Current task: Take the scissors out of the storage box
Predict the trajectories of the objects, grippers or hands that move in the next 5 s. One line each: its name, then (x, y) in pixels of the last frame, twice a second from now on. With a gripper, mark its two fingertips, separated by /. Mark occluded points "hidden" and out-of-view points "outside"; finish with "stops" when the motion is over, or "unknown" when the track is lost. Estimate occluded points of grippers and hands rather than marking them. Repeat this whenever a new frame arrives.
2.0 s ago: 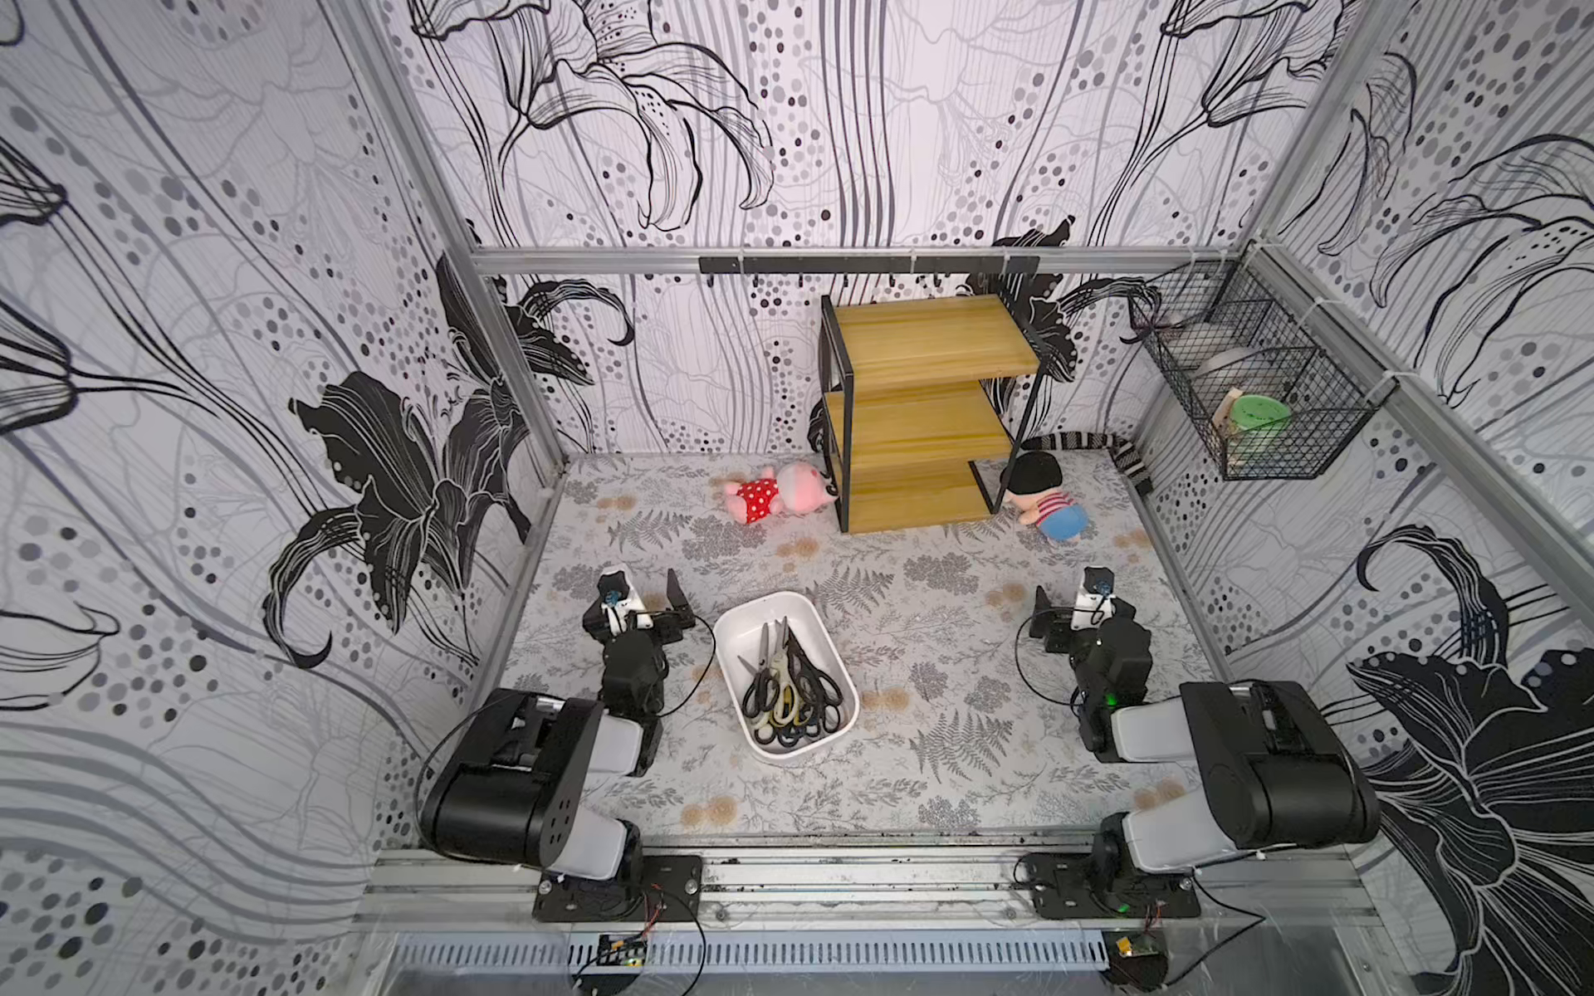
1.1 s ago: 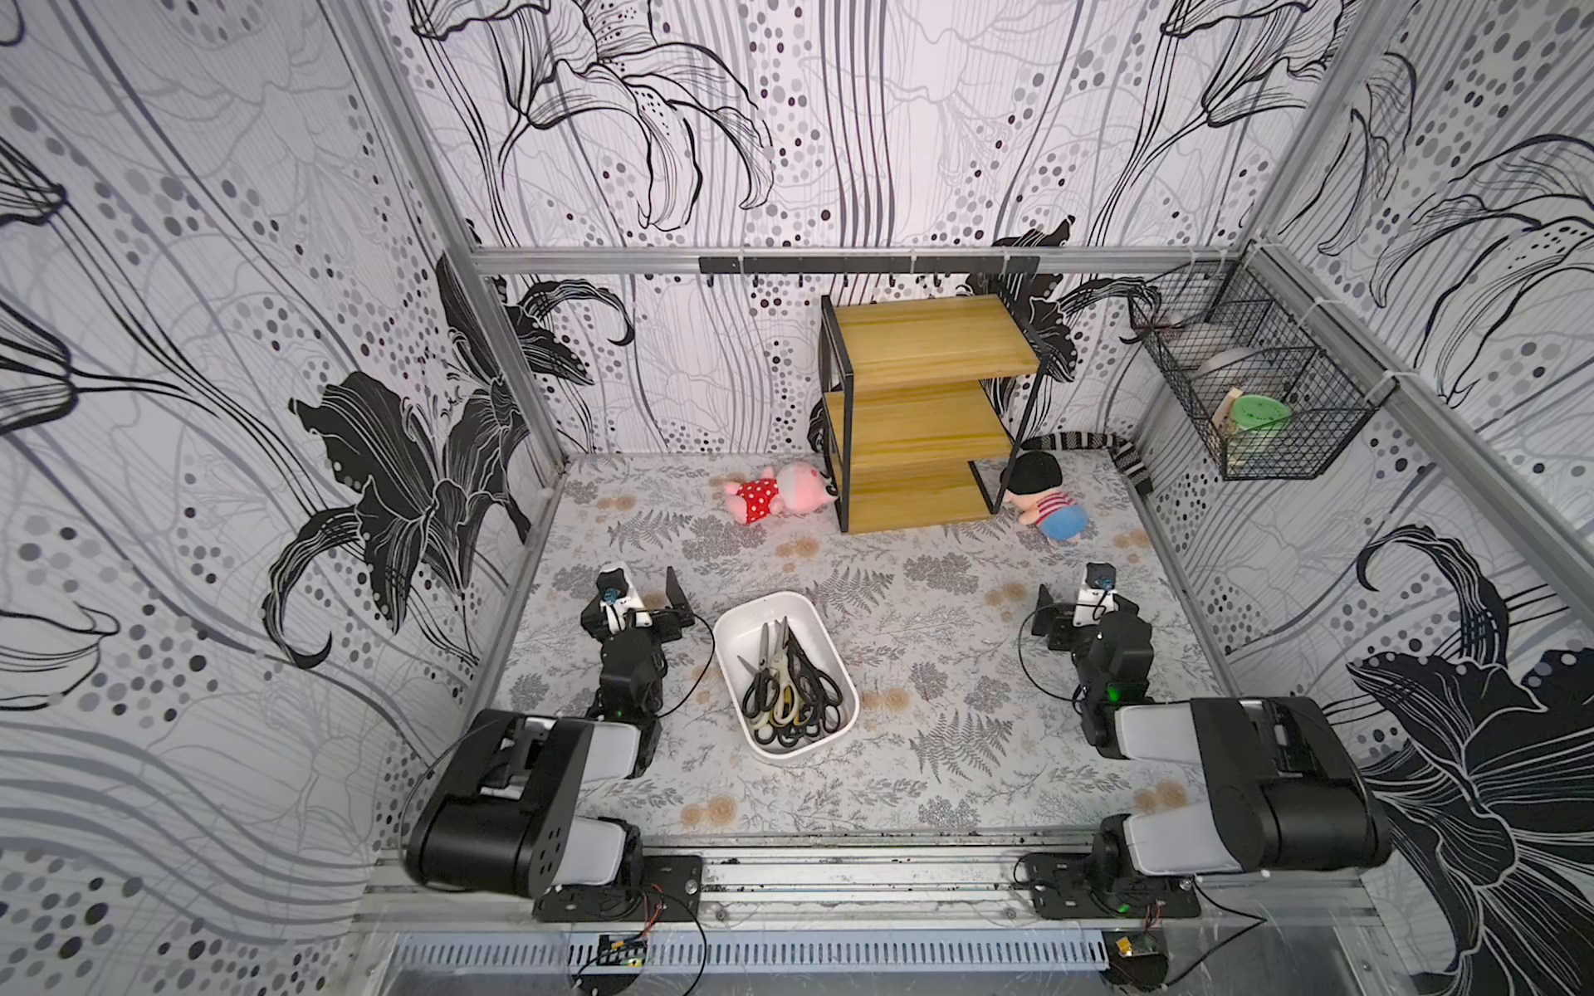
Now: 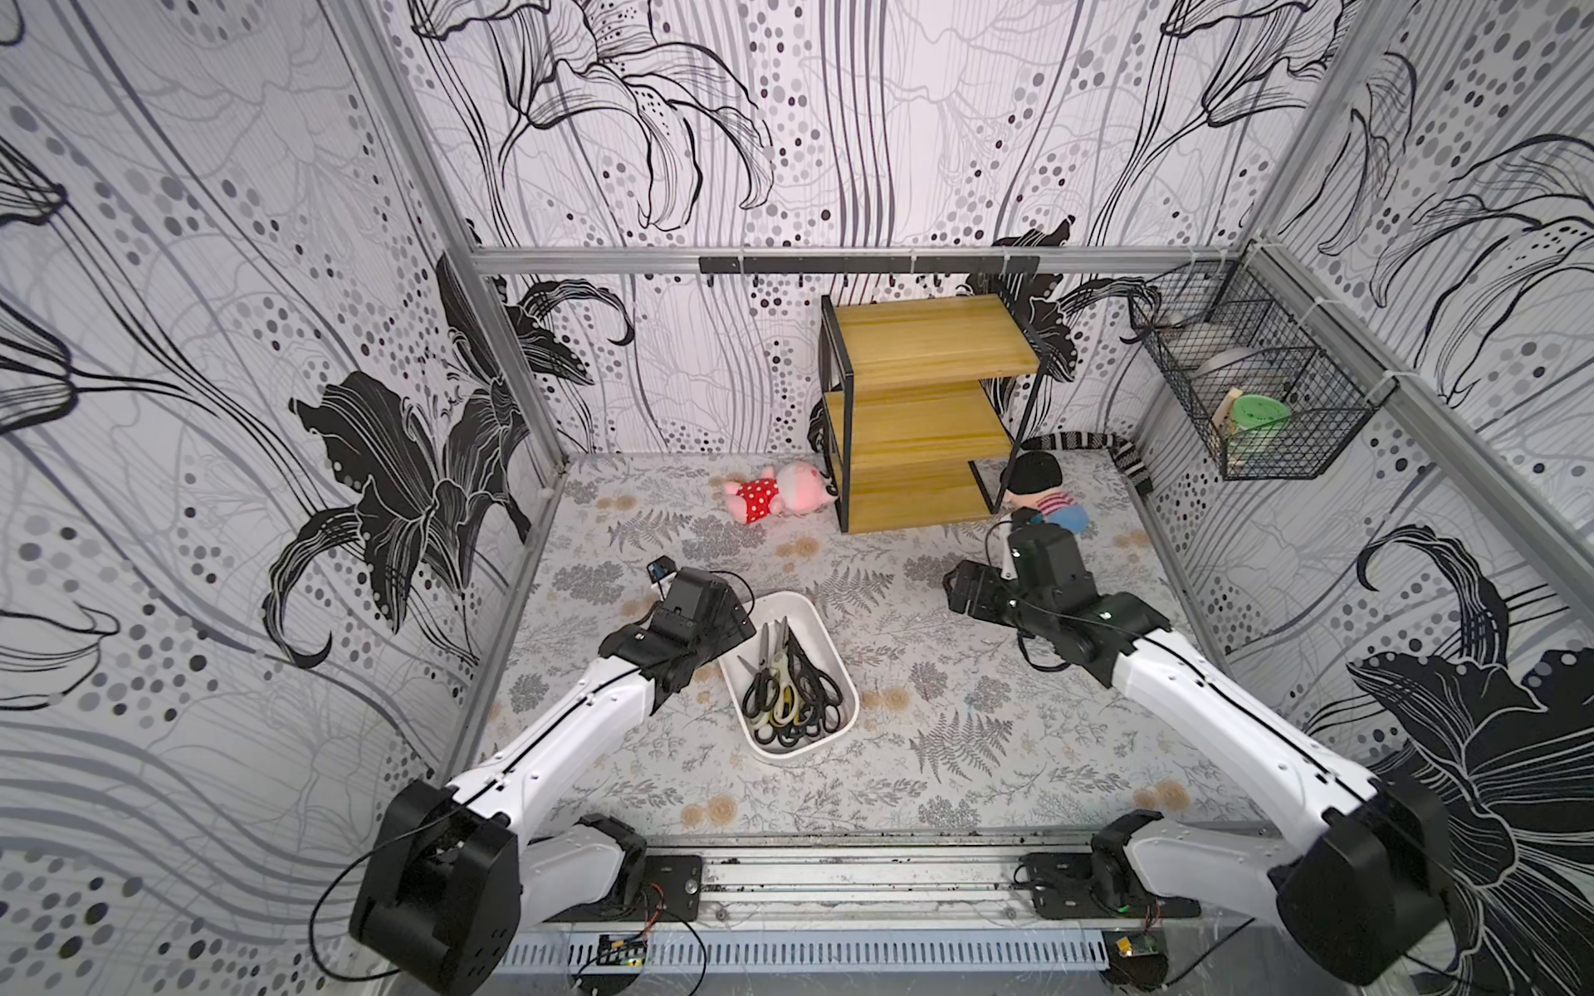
white storage box: (785, 672) (785, 672) (785, 660) (773, 624) stops
small black scissors: (760, 677) (760, 677) (761, 665) (752, 629) (750, 620) (750, 620) (750, 620) (748, 619) (745, 615) (761, 610) (879, 598)
cream-handled scissors: (785, 682) (785, 682) (783, 670) (772, 634) (770, 629) (770, 633) (770, 635) (770, 634) (770, 633) stops
large black scissors: (809, 672) (809, 672) (810, 662) (796, 625) (792, 615) (792, 615) (792, 615) (792, 615) (792, 615) hidden (787, 613)
yellow and black scissors: (792, 702) (792, 702) (791, 690) (782, 652) (780, 642) stops
blue-handled scissors: (775, 715) (775, 715) (774, 702) (767, 665) stops
pink-bladed scissors: (812, 695) (812, 695) (810, 682) (798, 643) (794, 632) (794, 632) (794, 632) (794, 632) (794, 632) hidden (790, 625)
robot's left gripper: (693, 641)/(741, 613) (708, 662)/(730, 650) (715, 632)/(720, 629) (686, 577)/(723, 558) (643, 630)/(674, 599) (634, 646)/(662, 613) (628, 642)/(656, 608) (621, 647)/(651, 612) (621, 647)/(650, 613) (630, 632)/(661, 600) (679, 595)/(715, 569)
robot's right gripper: (944, 583)/(993, 594) (872, 587)/(919, 588) (869, 600)/(908, 599) (820, 601)/(844, 599) (752, 610)/(770, 607) (756, 631)/(768, 628) (763, 636)/(773, 633) (767, 632)/(770, 632) (767, 626)/(769, 625) (787, 619)/(789, 618) (900, 604)/(903, 603)

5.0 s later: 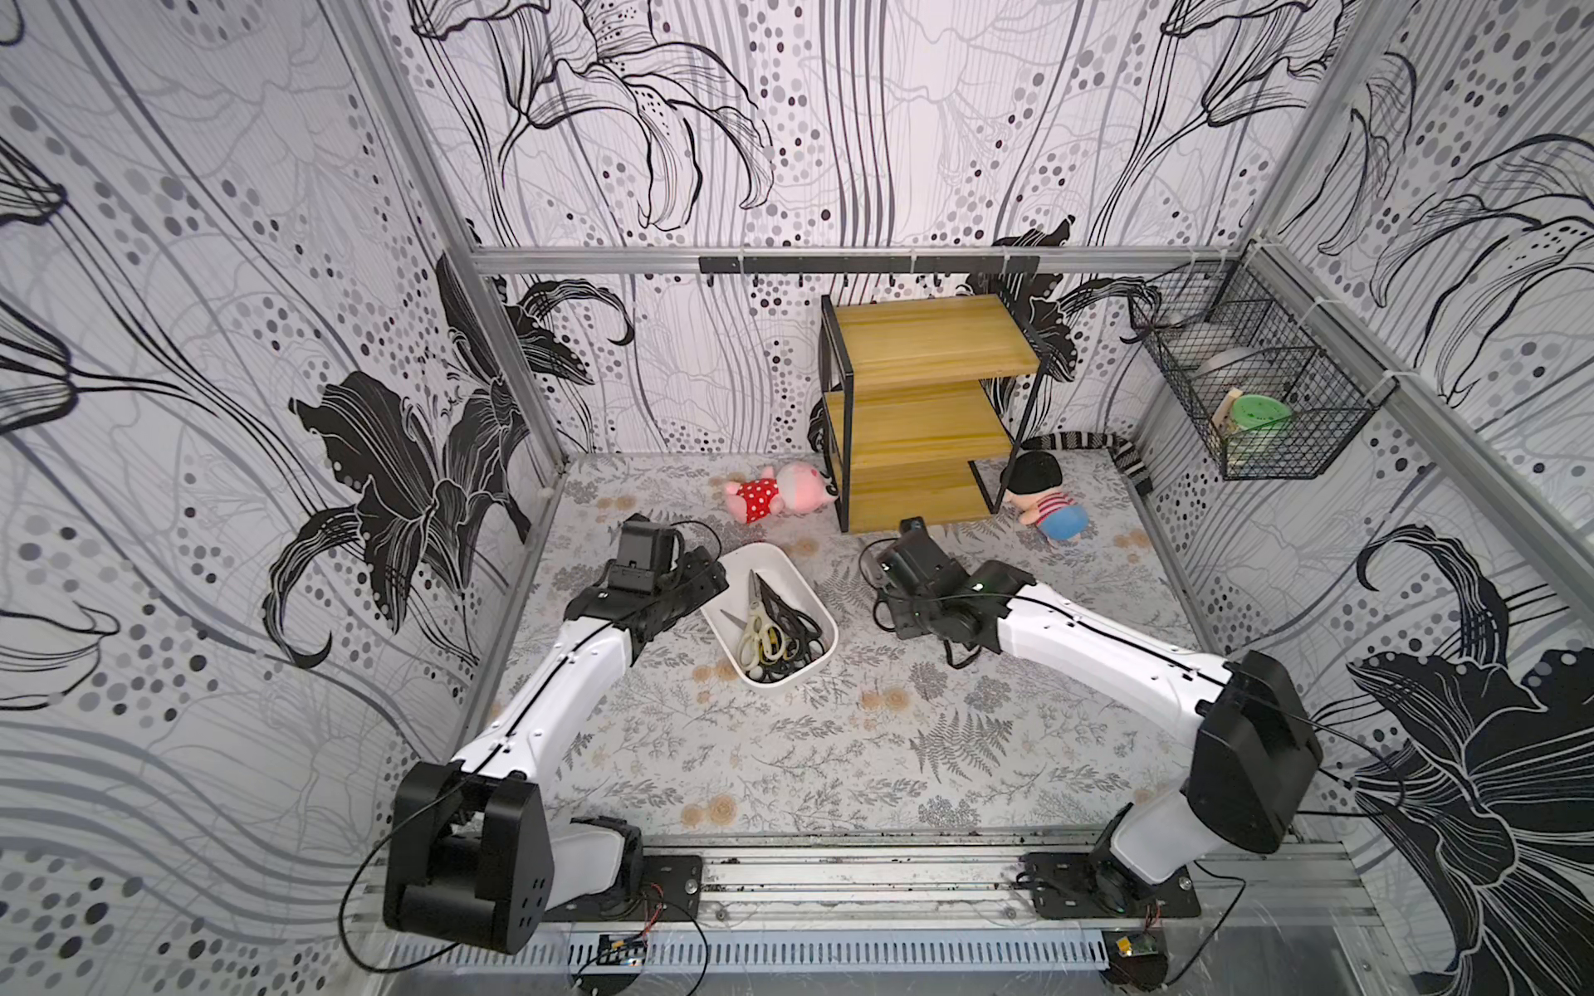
small black scissors: (887, 598) (1001, 604) (1011, 597) (997, 589) stops
robot's left gripper: (685, 593)/(720, 568) (728, 577)/(766, 554) (715, 585)/(755, 560) (705, 605)/(745, 579) (703, 603)/(743, 577) (700, 624)/(739, 596) (663, 660)/(697, 622) (648, 661)/(679, 619) stops
robot's right gripper: (913, 605)/(915, 604) (1030, 620)/(1033, 620) (1026, 601)/(1029, 601) (1016, 601)/(1019, 601) (1013, 573)/(1023, 574) (893, 592)/(902, 590) (764, 634)/(777, 626) stops

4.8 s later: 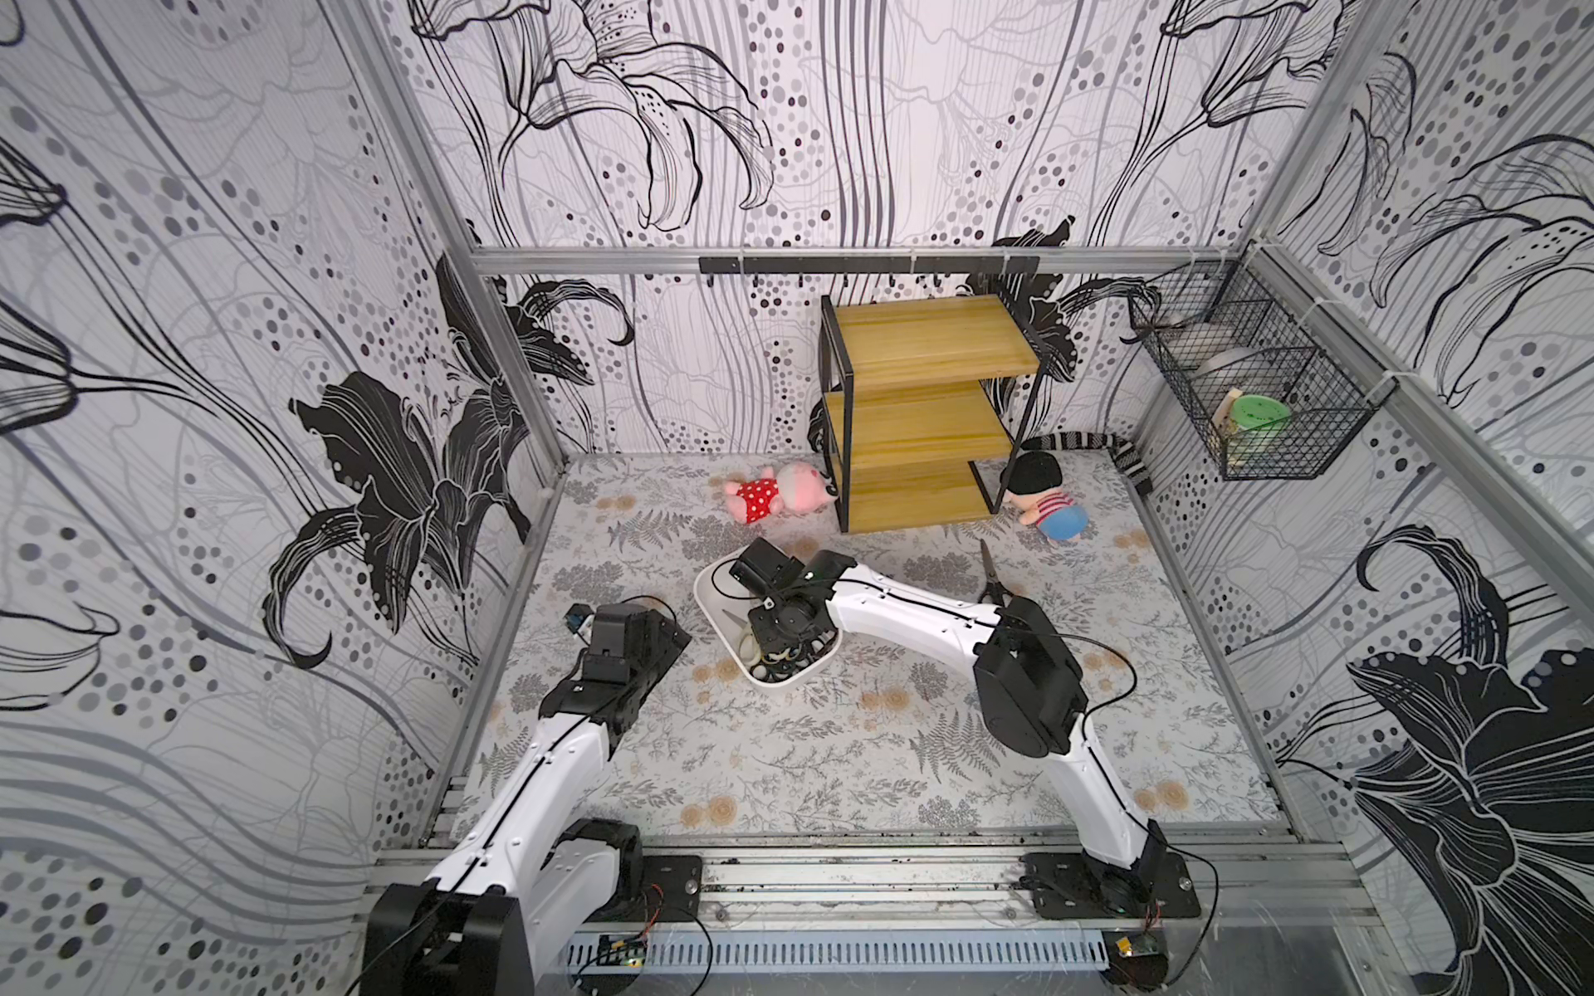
cream-handled scissors: (755, 625) (755, 625) (753, 624) (750, 623) (746, 617) (747, 623) (756, 617) (848, 584) (929, 571) (942, 580) (939, 588)
robot's left gripper: (643, 666)/(675, 624) (642, 667)/(675, 625) (640, 663)/(674, 622) (638, 660)/(672, 619) (634, 660)/(668, 618) (632, 657)/(666, 615) (632, 658)/(667, 616) (637, 656)/(670, 614) (661, 644)/(692, 605) stops
robot's right gripper: (771, 634)/(786, 628) (778, 631)/(791, 627) (780, 641)/(789, 638) (784, 638)/(785, 638) (775, 619)/(776, 619) (782, 628)/(783, 628) (790, 625)/(791, 625) (870, 592)/(871, 592) (989, 616)/(990, 616) (976, 614)/(978, 614) (970, 620)/(972, 619)

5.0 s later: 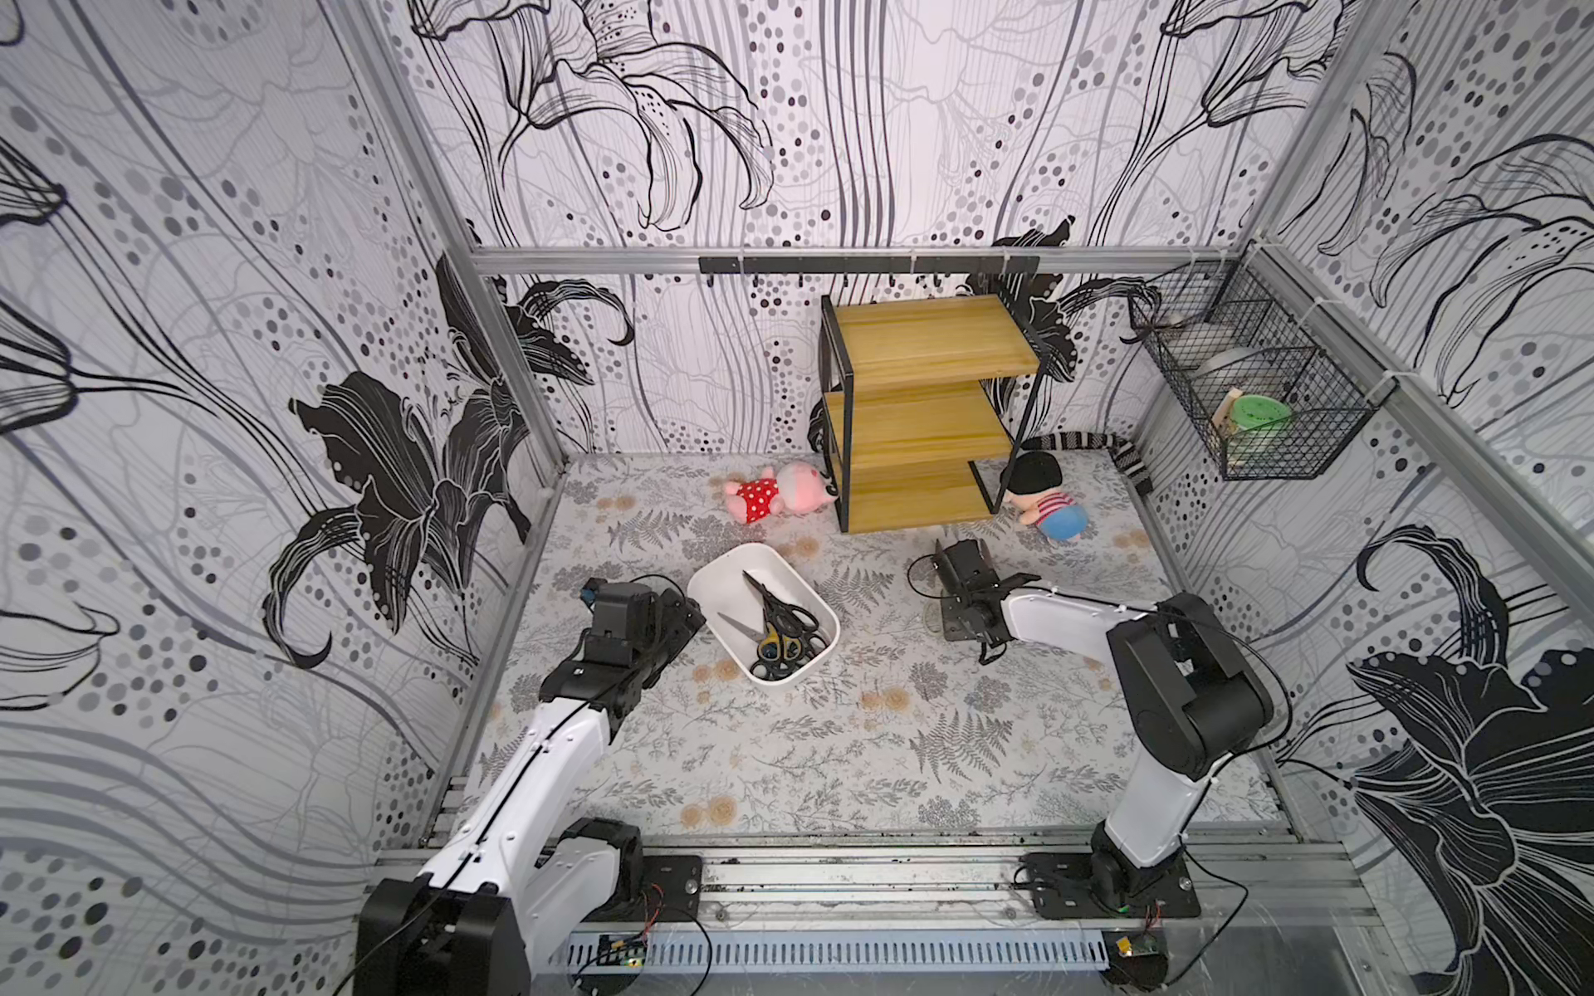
large black scissors: (782, 608) (782, 608) (782, 608) (782, 608) (782, 608) (782, 608) (782, 606) (780, 573) (849, 576) (880, 590) (882, 598)
robot's right gripper: (970, 620)/(972, 619) (960, 611)/(972, 610) (867, 587)/(881, 586) (782, 615)/(794, 611) (768, 627)/(785, 620) (778, 630)/(788, 626) (778, 631)/(780, 630) (763, 595)/(765, 594) (827, 579)/(830, 578) (867, 611)/(870, 611) (864, 618)/(866, 618)

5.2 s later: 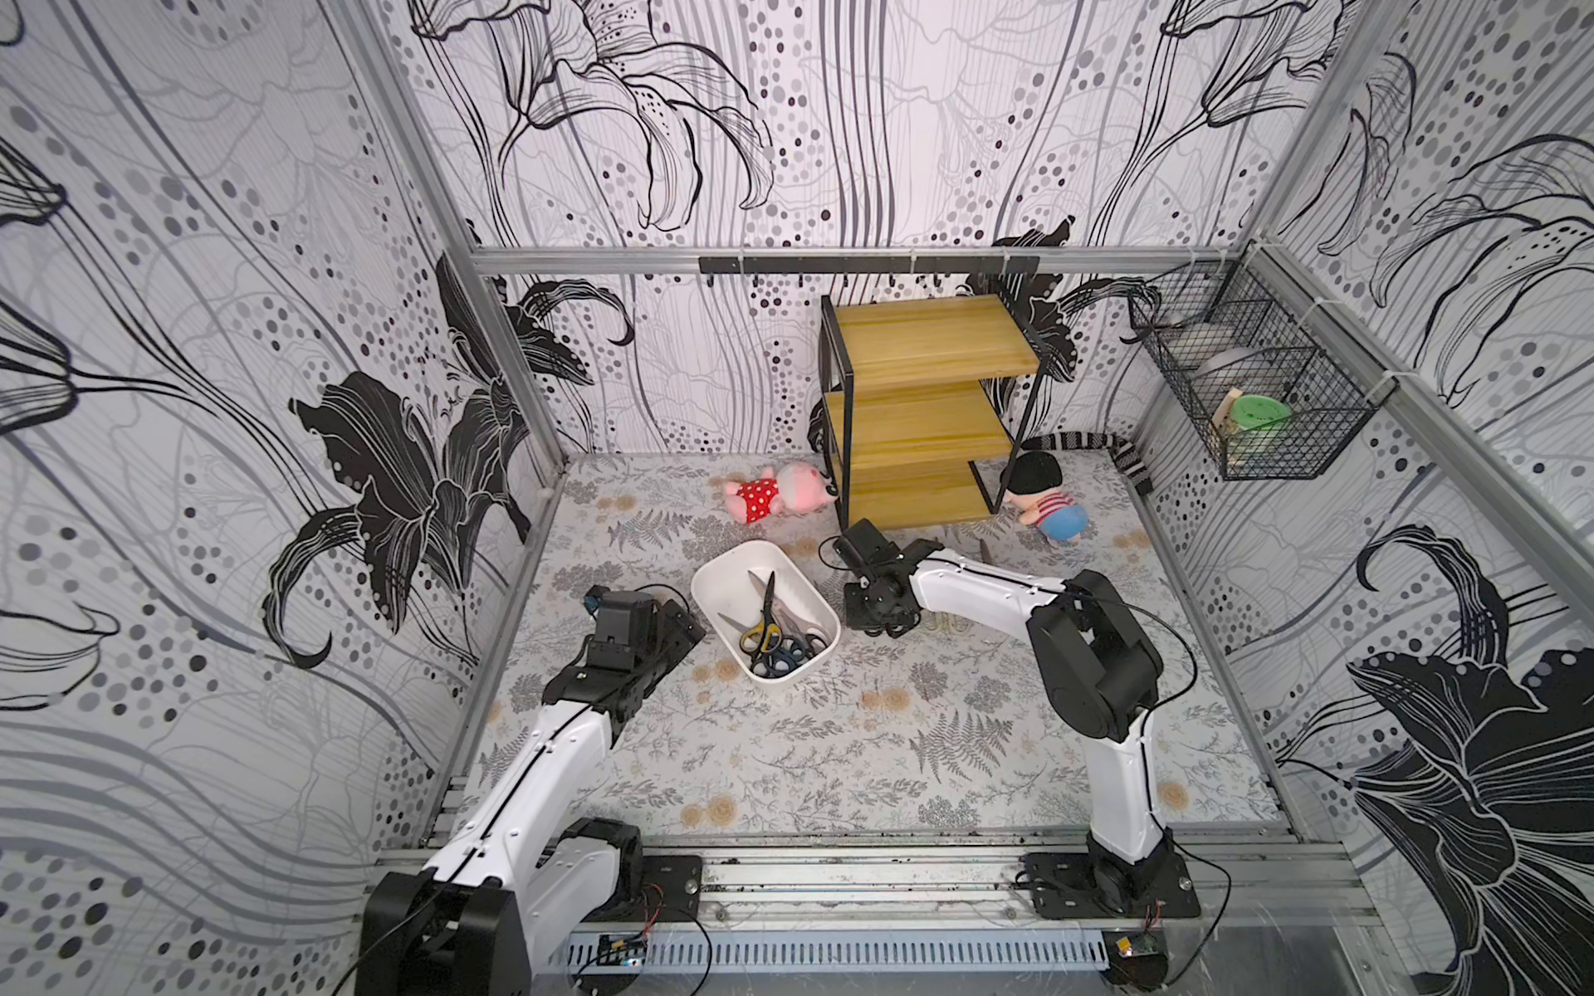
yellow and black scissors: (765, 620) (765, 620) (765, 620) (764, 620) (762, 622) (762, 622) (764, 622) (765, 602) (807, 575) (882, 565) (894, 563)
robot's left gripper: (659, 655)/(695, 617) (659, 655)/(695, 616) (660, 663)/(695, 624) (660, 664)/(695, 625) (659, 664)/(695, 626) (659, 660)/(695, 622) (657, 659)/(693, 620) (654, 653)/(691, 614) (668, 653)/(704, 619) (695, 639)/(720, 619) (702, 627)/(720, 613)
robot's right gripper: (862, 618)/(869, 618) (854, 596)/(865, 595) (780, 603)/(802, 598) (776, 633)/(794, 628) (772, 634)/(786, 630) (775, 637)/(787, 634) (778, 634)/(781, 633) (784, 621)/(787, 620) (824, 580)/(828, 579) (900, 578)/(904, 577) (911, 579)/(915, 578)

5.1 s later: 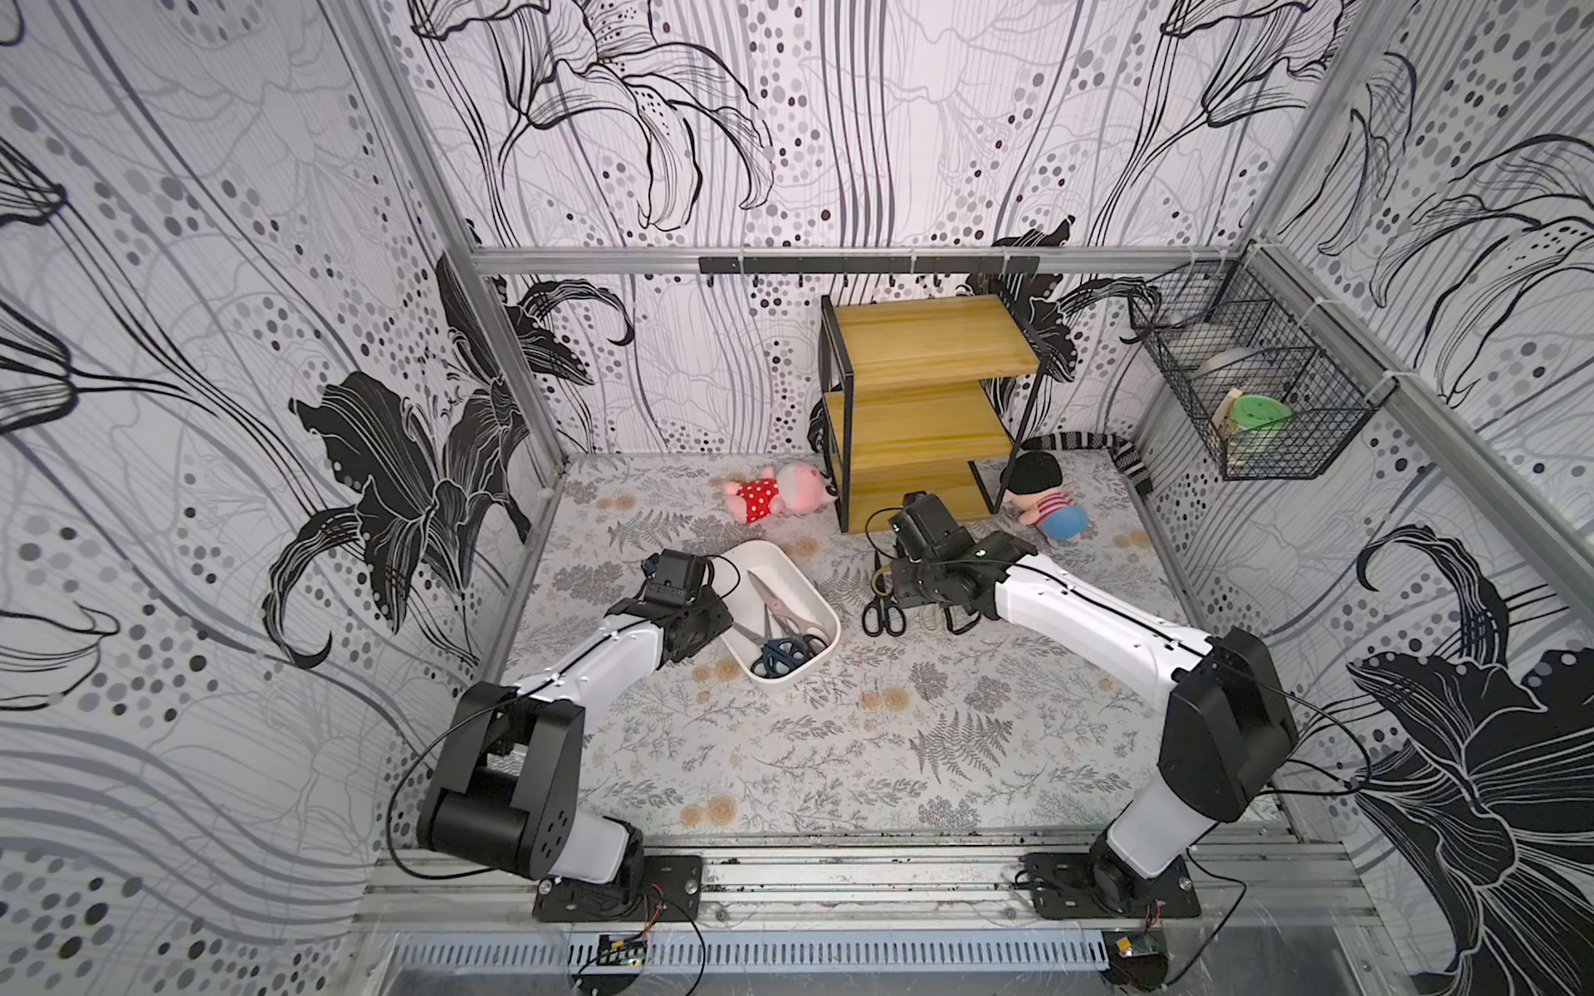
white storage box: (767, 613) (764, 613) (754, 616) (708, 632) (688, 622) stops
yellow and black scissors: (897, 563) (893, 563) (881, 567) (841, 596) (834, 605) stops
blue-handled scissors: (765, 650) (760, 651) (747, 656) (706, 674) stops
pink-bladed scissors: (787, 622) (783, 622) (772, 624) (728, 639) (711, 622) stops
robot's left gripper: (703, 627)/(720, 614) (714, 622)/(717, 620) (693, 617)/(696, 614) (651, 639)/(654, 637) (633, 631)/(636, 629) (648, 622)/(652, 620) stops
robot's right gripper: (911, 579)/(915, 578) (912, 579)/(916, 578) (895, 586)/(899, 585) (858, 611)/(862, 609) (852, 621)/(855, 619) (848, 622)/(859, 617) (840, 591)/(857, 585) (768, 615)/(782, 605) (741, 657)/(751, 648) (731, 655)/(739, 648) (733, 662)/(738, 658)

